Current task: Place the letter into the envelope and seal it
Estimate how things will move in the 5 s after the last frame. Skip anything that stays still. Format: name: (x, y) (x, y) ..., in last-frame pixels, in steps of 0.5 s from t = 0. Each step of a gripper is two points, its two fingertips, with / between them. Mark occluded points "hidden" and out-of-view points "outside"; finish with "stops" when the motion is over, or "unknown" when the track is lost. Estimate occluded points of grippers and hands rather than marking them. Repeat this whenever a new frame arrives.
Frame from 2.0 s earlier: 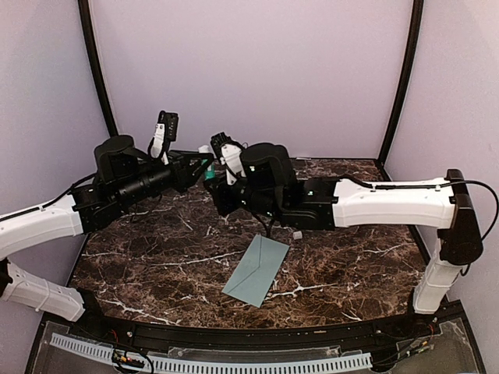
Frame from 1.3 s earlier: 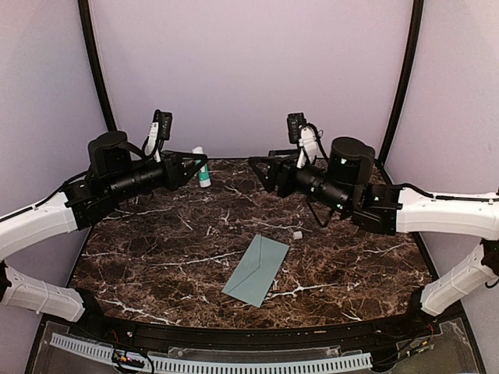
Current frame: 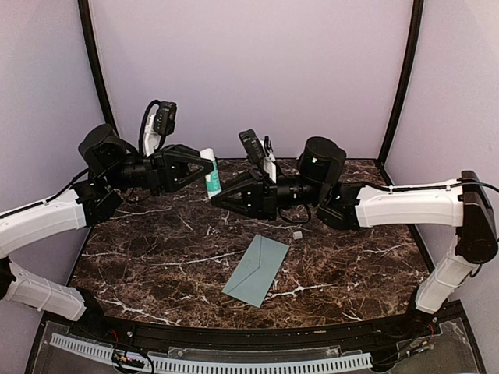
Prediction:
green and white glue stick: (211, 174) (213, 168) (207, 162) (207, 167) (208, 170) (208, 171) (208, 172) (211, 168) (212, 170) (199, 181) (198, 214)
robot's left gripper: (216, 161)/(213, 165) (214, 157)/(216, 161) (205, 150)/(210, 151) (201, 160)/(206, 160) (211, 156)/(211, 159) (212, 159)/(208, 162) (212, 160)/(208, 163) (213, 158)/(213, 161) (209, 158)/(215, 159) (196, 162)/(201, 163) (199, 205)/(203, 208)
robot's right gripper: (212, 201)/(211, 197) (213, 191)/(216, 188) (205, 179)/(212, 176) (226, 171)/(249, 162) (238, 185)/(242, 174) (215, 198)/(213, 186) (208, 200)/(206, 194) (210, 191)/(212, 187) (210, 184)/(217, 180) (243, 164)/(266, 158) (276, 212)/(293, 207)

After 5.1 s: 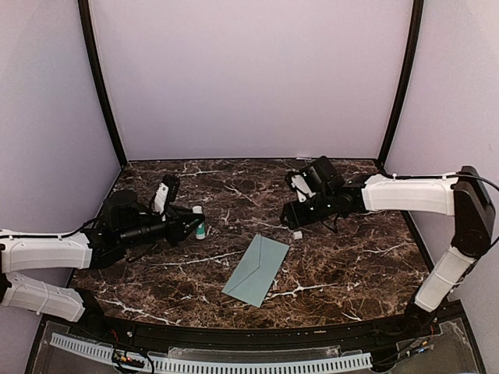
green and white glue stick: (199, 223) (204, 230) (208, 237) (207, 241) (205, 244) (202, 246) stops
small white cap: (297, 235) (297, 235) hidden hidden (295, 235) (295, 236) (294, 228) (281, 195) (260, 190) (255, 191) (253, 191)
robot's left gripper: (199, 213)/(203, 216) (206, 221)/(210, 224) (209, 230)/(214, 234) (208, 233)/(212, 237) (206, 236)/(210, 240) (198, 234)/(209, 244) (185, 223)/(203, 237) (190, 179)/(207, 195) (240, 182)/(255, 205) (244, 185)/(256, 202) (246, 186)/(257, 201)
robot's right gripper: (281, 220)/(297, 215) (288, 231)/(305, 227) (292, 234)/(305, 231) (294, 231)/(301, 229) (293, 230)/(299, 229) (292, 230)/(297, 229) (294, 225)/(299, 225) (281, 187)/(284, 189) (260, 183)/(263, 184) (254, 184)/(257, 186) (252, 186)/(255, 187)

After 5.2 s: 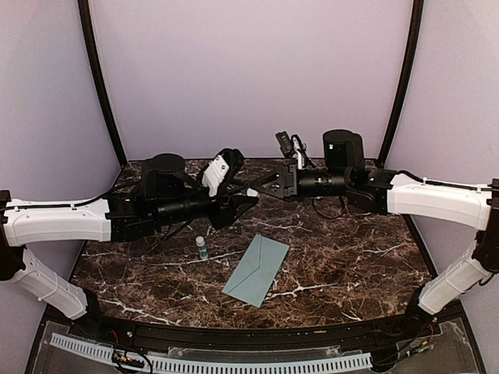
green and white glue stick: (202, 248) (202, 248) (202, 248) (202, 248) (202, 248) (202, 248) (200, 248) (199, 248) (201, 241) (209, 236) (212, 237)
small white cap: (253, 192) (252, 192) hidden (215, 175) (192, 179) (179, 199) (182, 209) (184, 213) (187, 212) (197, 213) (201, 217)
robot's left gripper: (247, 186)/(257, 200) (248, 186)/(257, 198) (250, 189)/(256, 196) (241, 185)/(246, 191) (183, 176)/(187, 177) (175, 195)/(178, 196) (182, 210)/(185, 211) (182, 210)/(185, 211) (182, 212)/(185, 213) (195, 209)/(198, 210) (198, 215)/(201, 215)
robot's right gripper: (252, 186)/(254, 188) (251, 188)/(253, 189) (251, 188)/(253, 189) (263, 186)/(274, 186) (232, 249)/(245, 239) (200, 258)/(211, 247) (196, 258)/(206, 249) (192, 254)/(201, 247) (200, 252)/(204, 248) (207, 242)/(211, 237) (218, 253)/(221, 247)

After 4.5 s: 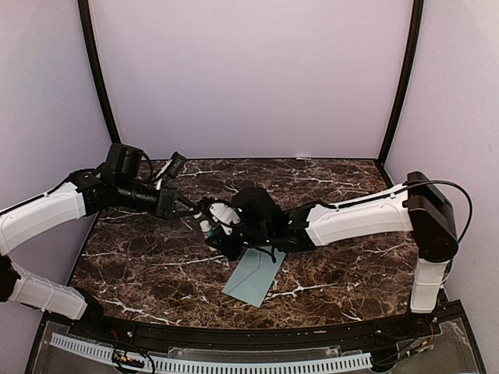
small white cap: (197, 213) (201, 217) (205, 221) (207, 223) (210, 224) (209, 222) (208, 220) (210, 222) stops
robot's left gripper: (195, 209)/(198, 210) (198, 215)/(201, 215) (203, 218)/(205, 218) (208, 222)/(210, 221) (208, 222)/(211, 222) (206, 213)/(209, 213) (206, 217)/(209, 217) (209, 222)/(212, 221) stops
robot's right gripper: (207, 242)/(211, 237) (218, 253)/(221, 247) (214, 244)/(218, 239) stops

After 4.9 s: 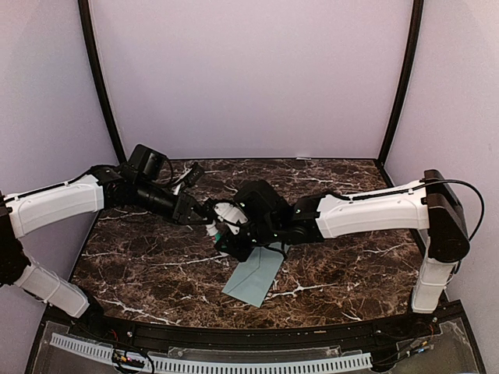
green and white glue stick: (218, 240) (218, 241) (218, 242) (218, 245) (218, 247) (219, 248) (220, 249) stops
small white cap: (211, 224) (210, 226) (209, 227) (210, 229) (211, 231) (212, 232) (213, 234) stops
robot's left gripper: (208, 221)/(212, 221) (209, 222)/(212, 222) (207, 224)/(210, 225) (207, 226)/(210, 227) (208, 229)/(211, 229) (209, 230)/(212, 231) (211, 232)/(213, 232) (208, 236)/(211, 237) (210, 235)/(213, 236) stops
robot's right gripper: (216, 247)/(220, 242) (216, 247)/(220, 242) (217, 248)/(221, 243) (217, 248)/(221, 244) (218, 251)/(222, 246) (218, 252)/(222, 247) (219, 253)/(222, 248) (222, 256)/(226, 251) stops

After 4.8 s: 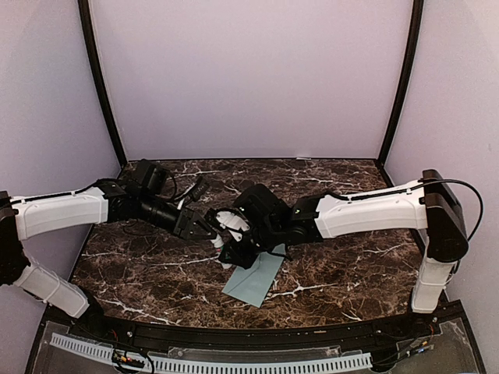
green and white glue stick: (222, 253) (223, 246) (223, 239) (225, 239) (223, 237) (221, 239) stops
small white cap: (215, 238) (206, 235) (197, 233) (190, 239) (189, 242) (190, 237) (193, 229) (207, 229) (217, 231) stops
robot's left gripper: (213, 237)/(215, 237) (212, 240)/(215, 241) (191, 228)/(195, 229) (184, 238)/(189, 238) (187, 242)/(192, 242) (187, 238)/(191, 238) (189, 225)/(194, 226) (206, 225)/(212, 227) (214, 228)/(220, 231) stops
robot's right gripper: (221, 257)/(225, 252) (223, 259)/(227, 255) (223, 243)/(227, 239) (220, 240)/(225, 236) (220, 239)/(224, 236) (218, 242)/(223, 239) (219, 252)/(232, 242) (240, 224)/(259, 213) (267, 221)/(286, 213) stops

